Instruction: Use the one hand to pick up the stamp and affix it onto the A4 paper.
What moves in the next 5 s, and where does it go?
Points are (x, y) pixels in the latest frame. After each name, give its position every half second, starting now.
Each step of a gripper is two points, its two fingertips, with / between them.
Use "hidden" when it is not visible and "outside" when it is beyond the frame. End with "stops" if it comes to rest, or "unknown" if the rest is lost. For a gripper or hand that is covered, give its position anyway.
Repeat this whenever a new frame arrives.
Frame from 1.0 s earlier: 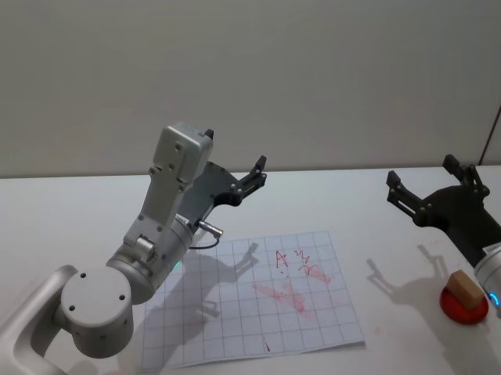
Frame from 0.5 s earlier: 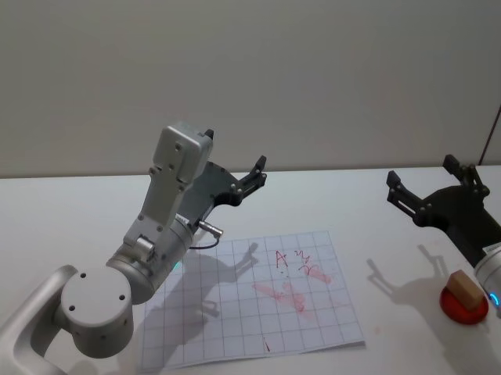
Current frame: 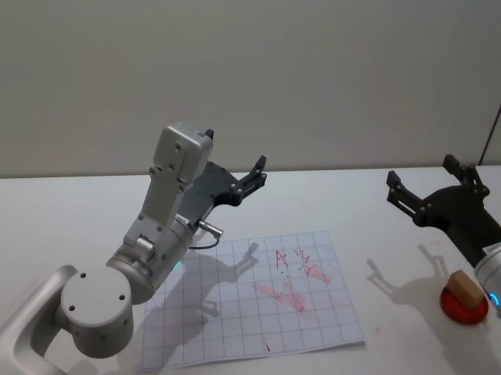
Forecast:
wooden stamp: (465, 291) (465, 291) (465, 291) (465, 291) (465, 290) (466, 290) (466, 290) (455, 278) (423, 249) (368, 243) (326, 278)
robot's right gripper: (391, 179)/(444, 163) (411, 193)/(464, 177) (446, 239)/(499, 222) (450, 277)/outside (442, 300)/(489, 280) (446, 300)/(475, 287) (455, 298)/(466, 294) (451, 292)/(461, 287) (413, 251)/(423, 245) (356, 247)/(364, 239) (313, 292)/(321, 283)

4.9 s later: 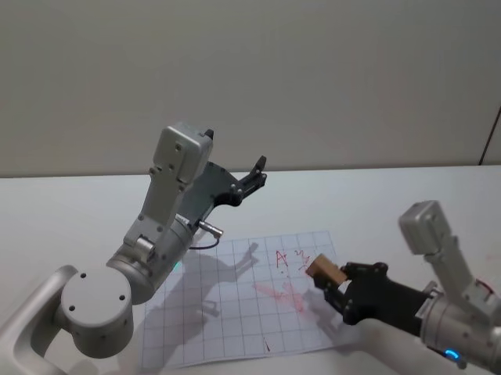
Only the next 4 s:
wooden stamp: (326, 273) (322, 294) (318, 295) (328, 253) (377, 219) (442, 236) (471, 259) (476, 272) (479, 280)
robot's right gripper: (317, 282)/(325, 273) (313, 315)/(320, 306) (312, 313)/(319, 304) (314, 257)/(322, 250) (362, 218)/(372, 212) (439, 241)/(450, 236) (468, 272)/(479, 267) (471, 283)/(482, 278) (465, 288)/(482, 280)

